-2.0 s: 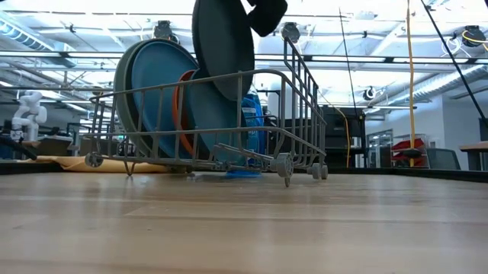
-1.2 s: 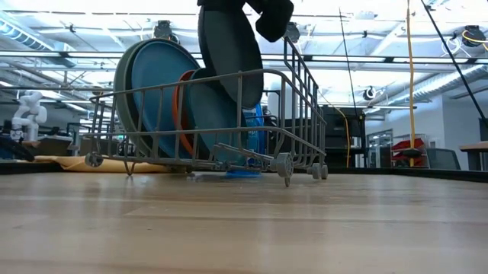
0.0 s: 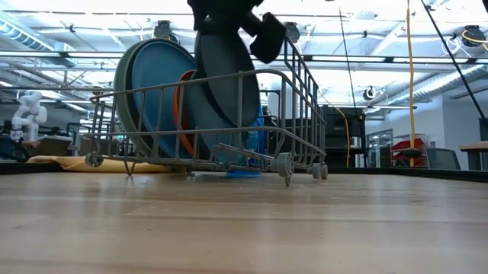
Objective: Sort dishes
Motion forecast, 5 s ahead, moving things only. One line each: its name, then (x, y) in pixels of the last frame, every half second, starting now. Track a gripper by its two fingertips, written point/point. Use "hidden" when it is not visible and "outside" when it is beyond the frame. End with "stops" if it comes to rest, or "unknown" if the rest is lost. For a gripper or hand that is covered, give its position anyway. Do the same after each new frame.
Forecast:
black plate: (227, 77) (227, 96) (229, 99) (224, 101) (224, 102) (226, 102) (226, 101) (226, 97) (220, 91) (220, 96) (220, 96)
gray wire dish rack: (213, 123) (213, 123) (212, 123) (206, 122) stops
small orange plate: (201, 114) (201, 114) (201, 114) (194, 114) stops
small teal plate: (217, 116) (217, 116) (215, 116) (208, 115) stops
robot's right gripper: (199, 29)/(199, 29) (199, 49)/(200, 49) (200, 57)/(201, 57) (196, 52)/(196, 53) (196, 57)/(197, 57) (192, 57)/(202, 64) (181, 51)/(199, 65) (175, 47)/(193, 63) (173, 42)/(191, 59) (180, 54)/(198, 70) (167, 8)/(187, 27)

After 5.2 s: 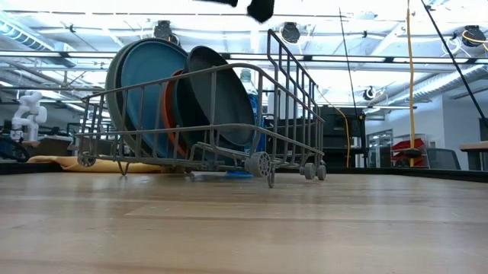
black plate: (220, 96) (220, 96) (222, 96) (224, 97) (226, 96) (256, 107) (262, 109) (262, 109) (262, 109) (264, 109) (252, 109)
robot's right gripper: outside (201, 25)/(201, 25) (211, 54)/(211, 54) (218, 60)/(218, 60) (218, 56)/(218, 56) (227, 68)/(227, 68) (209, 28)/(209, 28) (270, 8)/(269, 11) (296, 49)/(289, 48) (289, 74)/(281, 72) (271, 74)/(266, 72)

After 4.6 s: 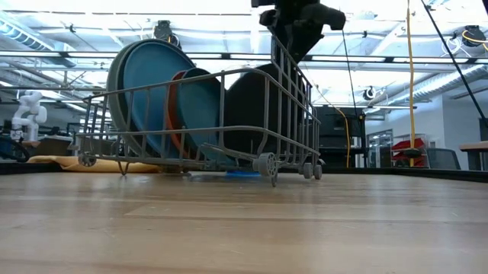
black plate: (265, 109) (249, 109) (238, 107) (245, 112) stops
gray wire dish rack: (207, 123) (199, 123) stops
small teal plate: (210, 116) (202, 116) stops
robot's left gripper: outside outside outside outside outside outside outside outside (112, 10)/(112, 10) (110, 36)/(110, 36) (110, 45)/(110, 45)
robot's right gripper: (285, 74)/(277, 72) (265, 71)/(261, 69) (249, 63)/(244, 61) (248, 64)/(233, 53) (225, 25)/(214, 10) outside outside outside (365, 29)/(365, 29) (366, 47)/(366, 47) (391, 52)/(391, 52)

